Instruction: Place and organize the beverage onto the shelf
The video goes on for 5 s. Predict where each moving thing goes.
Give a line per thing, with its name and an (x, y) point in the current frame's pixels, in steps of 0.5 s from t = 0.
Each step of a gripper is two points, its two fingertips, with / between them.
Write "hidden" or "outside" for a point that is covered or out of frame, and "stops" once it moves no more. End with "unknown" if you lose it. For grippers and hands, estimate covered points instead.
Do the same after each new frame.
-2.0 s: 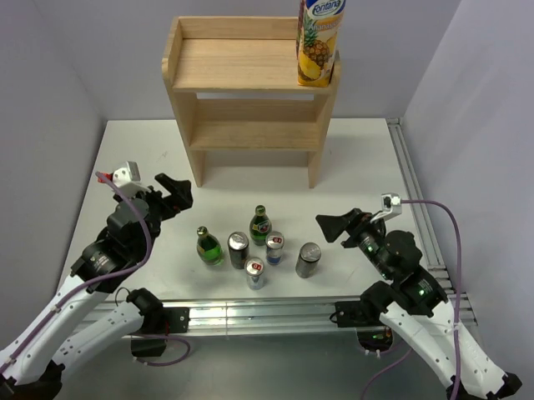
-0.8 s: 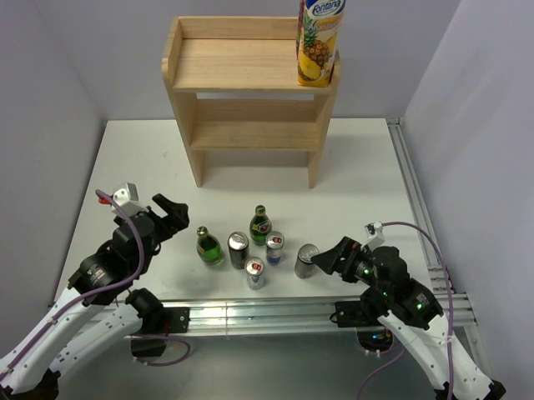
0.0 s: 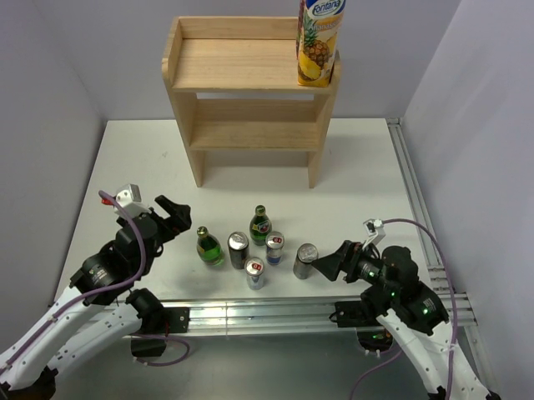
black can with yellow band: (305, 261) (305, 261) (305, 261) (305, 258) (297, 257) (291, 254) (292, 251) (293, 246) (289, 244) stops
silver and blue can: (275, 248) (275, 248) (275, 248) (275, 248) (275, 248) (274, 247) (273, 246) (273, 246) (269, 242) stops
robot's right gripper: (312, 262)/(329, 261) (311, 269)/(326, 266) (306, 280)/(318, 277) (303, 266)/(316, 264) (293, 262)/(306, 258) (285, 264)/(302, 259) (282, 266)/(302, 262) (278, 259)/(301, 256) (272, 255)/(297, 251) (279, 252)/(305, 251) (275, 245)/(301, 244)

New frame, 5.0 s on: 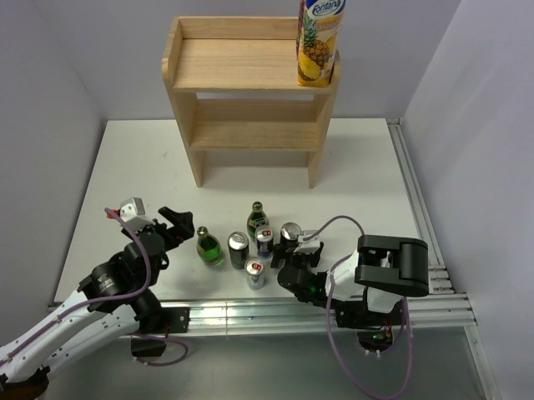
black can with yellow band: (290, 242) (290, 239) (293, 223) (296, 193) (260, 130) (284, 123) (293, 122) (297, 119) (293, 119) stops
robot's right gripper: (275, 245)/(301, 244) (278, 234)/(302, 234) (279, 228)/(298, 229) (275, 191)/(297, 190) (248, 134)/(273, 129) (275, 132)/(296, 130) (282, 129)/(302, 130) (286, 122)/(305, 125) (281, 125)/(307, 129) (277, 132)/(305, 135) (276, 142)/(305, 144)

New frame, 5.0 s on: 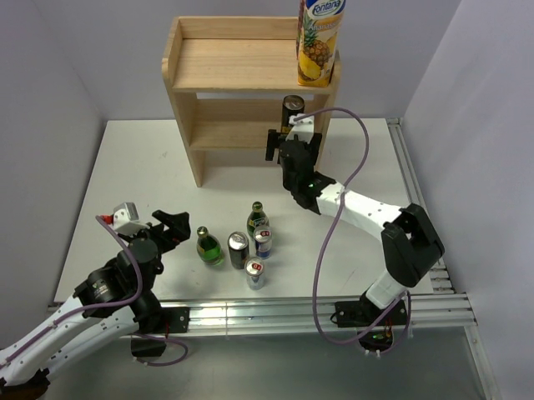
green glass bottle: (209, 248) (209, 248) (211, 248) (211, 248) (210, 248) (211, 248) (212, 244) (214, 234) (215, 228) (215, 224) (215, 222)
black can with silver top: (239, 250) (239, 250) (239, 250) (239, 250) (239, 250) (239, 249) (242, 247) (247, 243) stops
robot's left gripper: (163, 224)/(186, 213) (167, 225)/(192, 214) (181, 231)/(207, 222) (190, 245)/(218, 236) (185, 247)/(214, 237) (195, 248)/(223, 239) (199, 246)/(227, 240) (201, 239)/(228, 234) (204, 232)/(230, 229) (205, 226)/(229, 223) (206, 223)/(227, 220)
robot's right gripper: (275, 141)/(304, 143) (283, 156)/(314, 159) (294, 174)/(325, 178) (298, 184)/(328, 188) (302, 193)/(331, 198) (300, 202)/(329, 206) (300, 204)/(328, 208) (299, 206)/(327, 210) (299, 207)/(327, 210) (294, 209)/(323, 212) (293, 211)/(321, 213)

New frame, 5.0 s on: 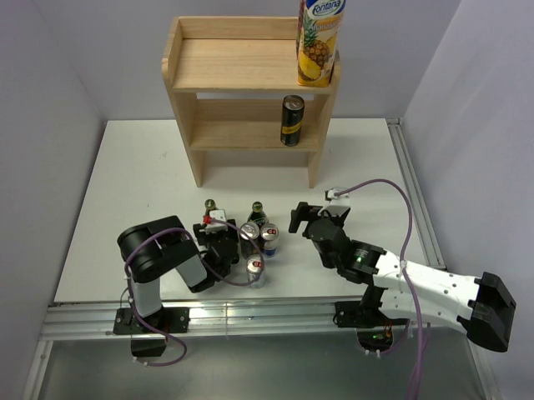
green glass bottle: (215, 222) (211, 215) (214, 156) (202, 85) (207, 60) (193, 43) stops
robot's left gripper: (206, 223)/(227, 220) (202, 221)/(224, 218) (208, 171)/(233, 169) (192, 97)/(222, 94) (194, 74)/(225, 74) (175, 59)/(205, 56) (180, 59)/(208, 55) (180, 57)/(209, 53) (183, 61)/(216, 58) (178, 72)/(214, 68) (169, 90)/(207, 86)

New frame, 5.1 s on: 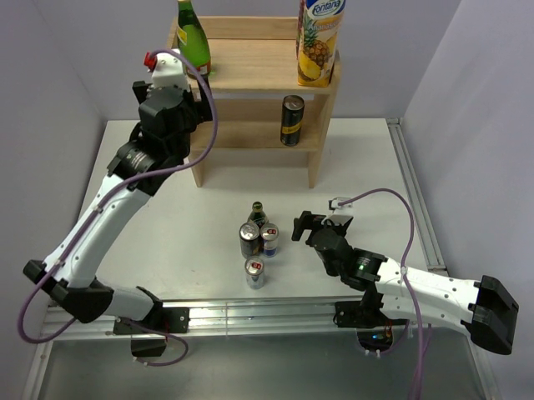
robot's left gripper: (164, 98)/(203, 94) (184, 177)/(219, 176) (220, 245)/(252, 249) (218, 256)/(249, 254) (213, 255)/(244, 252) (231, 265)/(263, 270) (238, 275)/(269, 279) (225, 271)/(255, 274) (238, 271)/(266, 273) (240, 264)/(265, 266) (243, 263)/(259, 264)
robot's right gripper: (295, 219)/(323, 221) (295, 219)/(323, 221) (296, 219)/(324, 221) (295, 220)/(323, 221) (294, 221)/(322, 222) (293, 221)/(321, 222) (292, 222)/(321, 223) (290, 225)/(318, 225) stops

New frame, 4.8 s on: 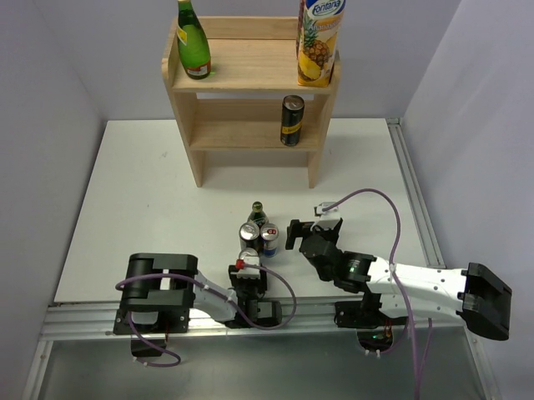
silver and blue can: (249, 265) (246, 261) (240, 252) (212, 192) (212, 145) (209, 127) (210, 120) stops
robot's left gripper: (244, 263)/(260, 264) (243, 272)/(260, 272) (242, 269)/(261, 270) (213, 201)/(233, 200) (212, 160)/(231, 161) (206, 138)/(224, 138) (207, 133)/(225, 132) (203, 131)/(220, 129) (201, 129)/(227, 127) (195, 130)/(224, 127) (191, 148)/(222, 144)

